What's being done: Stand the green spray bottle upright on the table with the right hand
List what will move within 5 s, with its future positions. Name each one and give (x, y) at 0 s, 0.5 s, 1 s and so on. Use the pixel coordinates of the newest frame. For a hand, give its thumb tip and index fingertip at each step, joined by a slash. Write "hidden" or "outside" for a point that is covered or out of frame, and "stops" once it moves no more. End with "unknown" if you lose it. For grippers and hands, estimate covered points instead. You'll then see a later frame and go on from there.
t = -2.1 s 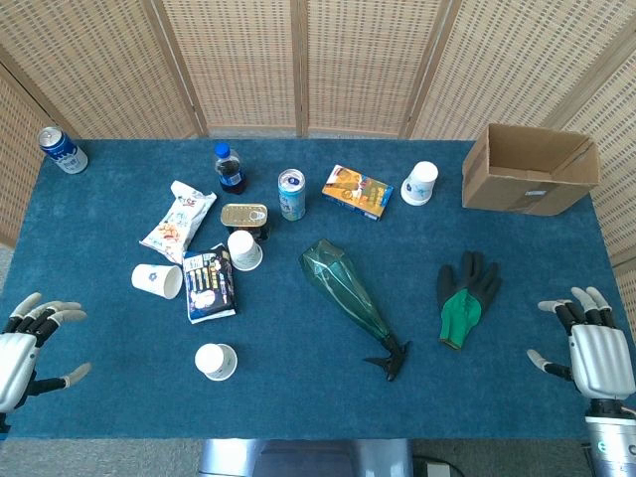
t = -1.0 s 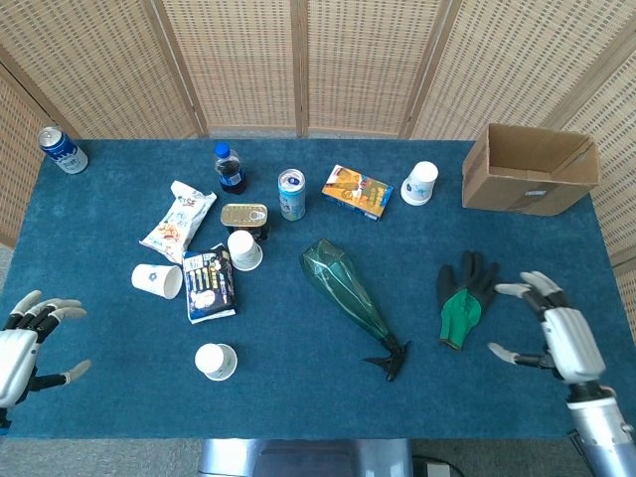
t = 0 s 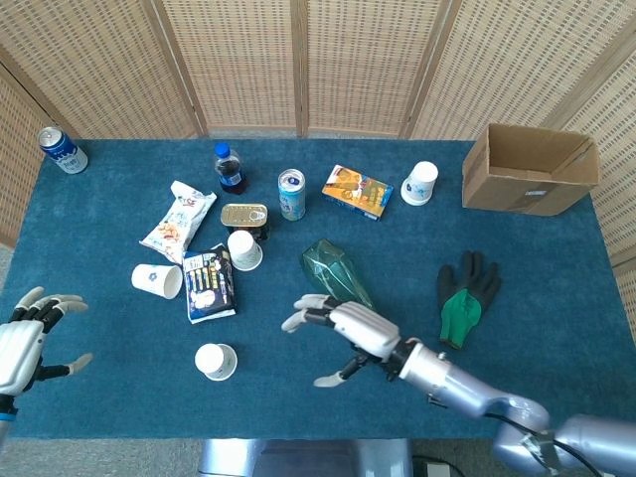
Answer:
green spray bottle: (351, 300) (351, 300) (351, 300) (351, 300) (352, 300) (356, 297) (370, 292) (386, 286) (387, 285) stops
right robot hand: (315, 383)/(283, 328) (277, 370)/(249, 319) (277, 339)/(257, 291) (288, 316)/(271, 268) (295, 320)/(277, 272) (301, 329)/(281, 282) (330, 307)/(316, 259) (360, 279)/(354, 230) (357, 260)/(353, 210) (362, 236)/(356, 193) (373, 225)/(364, 190)

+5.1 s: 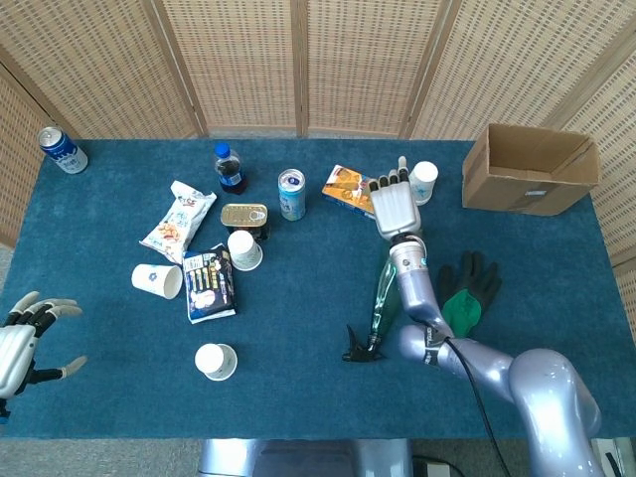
green spray bottle: (392, 284) (403, 288) (411, 291) (400, 287) (401, 288) (401, 286) (401, 286) (401, 286) (402, 286) (405, 288) (408, 292)
left robot hand: (85, 359)/(81, 312) (95, 356)/(92, 308) (103, 353)/(102, 306) (102, 354)/(100, 307) (102, 353)/(100, 306) (98, 352)/(97, 305) (92, 353)/(91, 304) (87, 355)/(85, 307) (86, 357)/(84, 309) stops
right robot hand: (375, 223)/(366, 189) (406, 229)/(401, 193) (417, 252)/(409, 209) (401, 273)/(382, 226) (406, 300)/(389, 274) (397, 320)/(383, 300) (376, 337)/(363, 315) (370, 347)/(353, 321) (373, 346)/(359, 322) (377, 342)/(365, 321) (377, 340)/(366, 318)

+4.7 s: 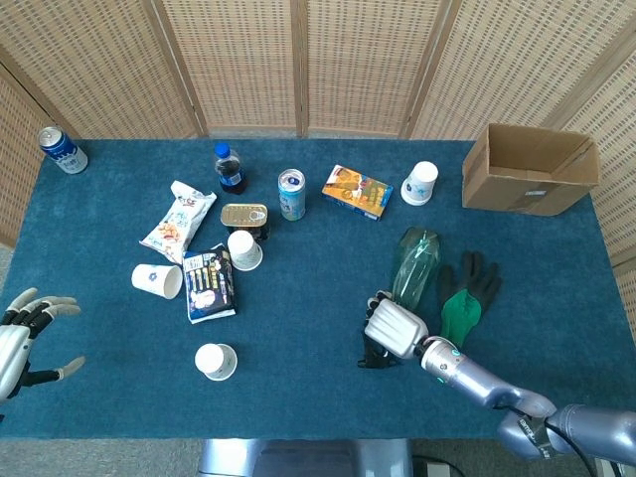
green spray bottle: (406, 289) (409, 294) (382, 290) (370, 282) (373, 266) (380, 262) (388, 263) (390, 266) (388, 266) (388, 265) (396, 264)
left robot hand: (84, 359)/(79, 310) (84, 359)/(81, 310) (88, 358)/(84, 309) (91, 357)/(87, 308) (93, 356)/(89, 306) stops
right robot hand: (379, 341)/(368, 320) (376, 340)/(365, 317) (358, 322)/(355, 292) (350, 298)/(354, 265) (355, 269)/(365, 241) (367, 260)/(379, 234) (379, 262)/(391, 238) (383, 270)/(396, 249) (384, 273)/(394, 248) (386, 276)/(395, 248) (392, 273)/(396, 245)

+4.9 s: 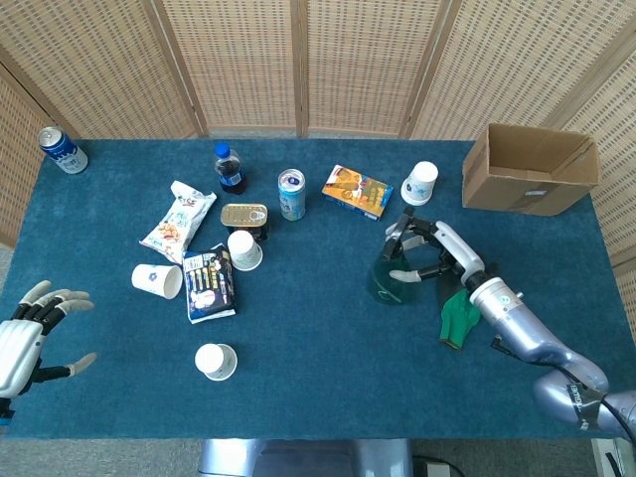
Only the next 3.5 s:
green spray bottle: (394, 263) (406, 264) stops
left robot hand: (95, 355)/(93, 305) (96, 355)/(94, 305) (96, 355)/(94, 305) (98, 355)/(95, 306) (99, 355)/(96, 306) (94, 356)/(91, 306) (85, 360)/(80, 311) (82, 366)/(77, 317)
right robot hand: (391, 273)/(397, 246) (396, 274)/(392, 240) (394, 275)/(389, 241) (400, 276)/(395, 239) (409, 277)/(404, 238) (445, 279)/(442, 241) (495, 287)/(496, 249) (519, 296)/(524, 255)

